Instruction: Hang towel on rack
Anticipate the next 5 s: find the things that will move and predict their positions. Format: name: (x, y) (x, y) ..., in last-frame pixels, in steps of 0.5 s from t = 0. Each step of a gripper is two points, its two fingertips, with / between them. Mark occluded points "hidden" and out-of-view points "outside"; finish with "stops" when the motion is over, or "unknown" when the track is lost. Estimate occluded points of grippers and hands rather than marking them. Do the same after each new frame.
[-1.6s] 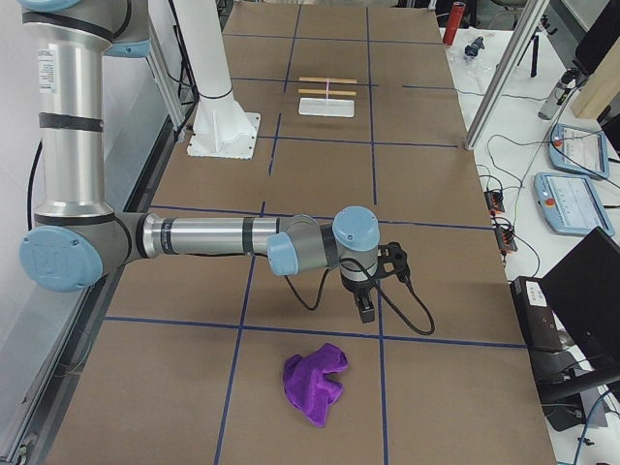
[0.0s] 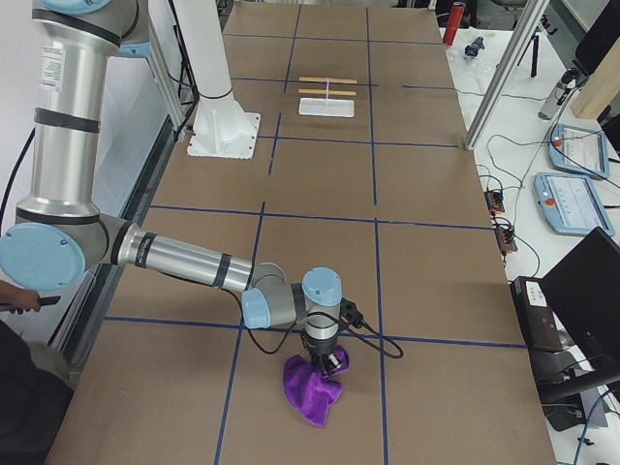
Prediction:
purple towel: (314, 383) (333, 329) (353, 275) (372, 221) (365, 168) (354, 138) (343, 114) (338, 102) stops
left gripper: (330, 376)/(335, 370) (348, 319)/(352, 314) (365, 261)/(369, 257) (383, 204)/(387, 201) (373, 149)/(376, 147) (359, 118)/(362, 115) (345, 94)/(347, 91) (338, 80)/(340, 77) stops
right gripper: outside outside outside outside (378, 16)/(382, 16) (369, 34)/(376, 34) (357, 56)/(368, 57) (347, 69)/(361, 70) (340, 71)/(356, 73) (340, 72)/(352, 74) (343, 73)/(348, 74)

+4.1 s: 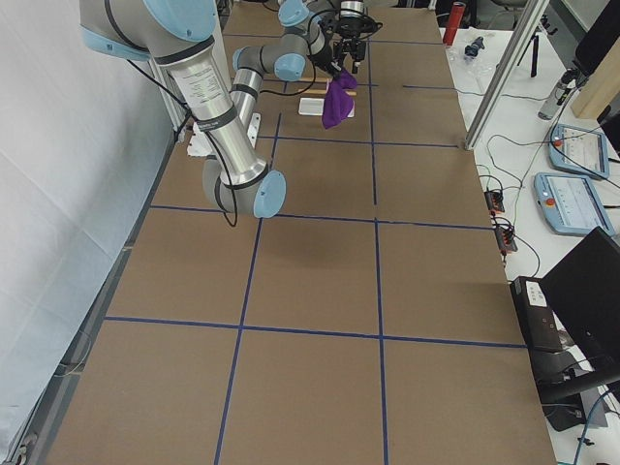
left gripper: (339, 77)/(341, 74) (339, 77)/(341, 74) (339, 77)/(342, 73) (347, 96)/(351, 91) (357, 122)/(362, 115) (367, 147)/(374, 140) (378, 171)/(384, 164) (380, 198)/(388, 191) (375, 231)/(383, 225) (361, 274)/(365, 269) (346, 317)/(348, 312)
right gripper: (338, 72)/(355, 74) (341, 73)/(351, 74) (343, 73)/(348, 74) (342, 70)/(345, 70) (339, 66)/(342, 66) (336, 62)/(339, 62) (335, 62)/(338, 62) (340, 56)/(343, 56) (344, 50)/(347, 50) outside outside

